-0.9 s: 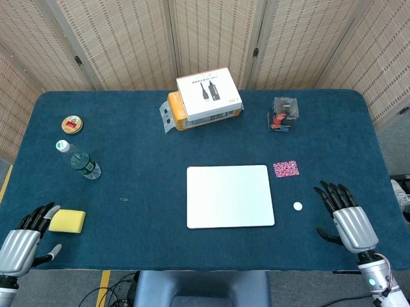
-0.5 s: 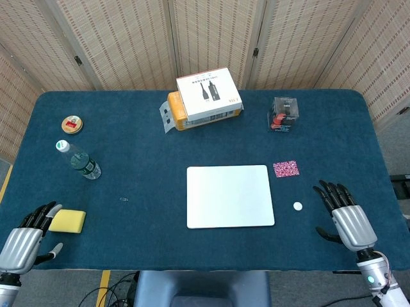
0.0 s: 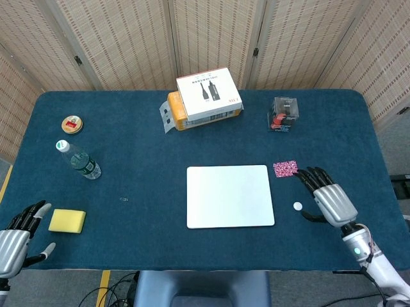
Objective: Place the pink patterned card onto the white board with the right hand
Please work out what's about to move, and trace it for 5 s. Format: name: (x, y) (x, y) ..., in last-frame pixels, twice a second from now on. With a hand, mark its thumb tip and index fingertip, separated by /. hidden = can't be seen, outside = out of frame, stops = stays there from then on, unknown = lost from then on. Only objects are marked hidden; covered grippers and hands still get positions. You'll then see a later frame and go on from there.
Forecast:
pink patterned card: (286, 169) (286, 169) (286, 169) (286, 169) (286, 169) (286, 169) (286, 169) (283, 171) (264, 177) (250, 182) (245, 184)
left robot hand: (54, 244)/(50, 205) (53, 242)/(49, 203) (55, 242)/(51, 203) (55, 242)/(52, 203) (54, 240)/(51, 201) (53, 240)/(50, 201) (53, 239)/(49, 200) (53, 239)/(49, 200) (51, 239)/(46, 200) (48, 239)/(42, 199) (46, 239)/(39, 199)
right robot hand: (302, 212)/(293, 173) (304, 185)/(296, 158) (304, 180)/(297, 156) (295, 180)/(288, 158) (291, 179)/(284, 159) (290, 178)/(284, 159) (288, 178)/(283, 161) (286, 177)/(281, 163) (269, 183)/(262, 169) (257, 188)/(246, 169) (260, 193)/(244, 163)

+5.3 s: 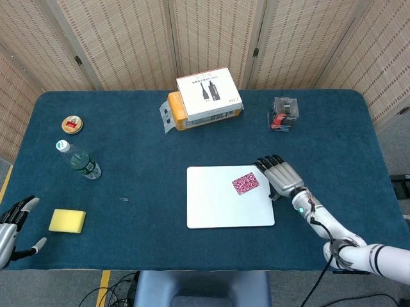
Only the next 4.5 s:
small white round disc: hidden (298, 206) (298, 206) (298, 206) (298, 206) (299, 205) (282, 190) (251, 178) (249, 180) (248, 180)
left robot hand: (45, 239)/(38, 199) (52, 240)/(47, 200) (51, 239)/(46, 200) (53, 239)/(49, 200) (54, 239)/(49, 200) (53, 239)/(49, 200) (53, 239)/(49, 199) (45, 237)/(37, 197) stops
right robot hand: (270, 196)/(254, 164) (289, 209)/(279, 187) (297, 212)/(288, 194) (300, 212)/(295, 200) (299, 212)/(294, 201) (300, 210)/(295, 200) (283, 196)/(279, 184) (252, 184)/(247, 173) (250, 186)/(246, 176) (256, 186)/(240, 165)

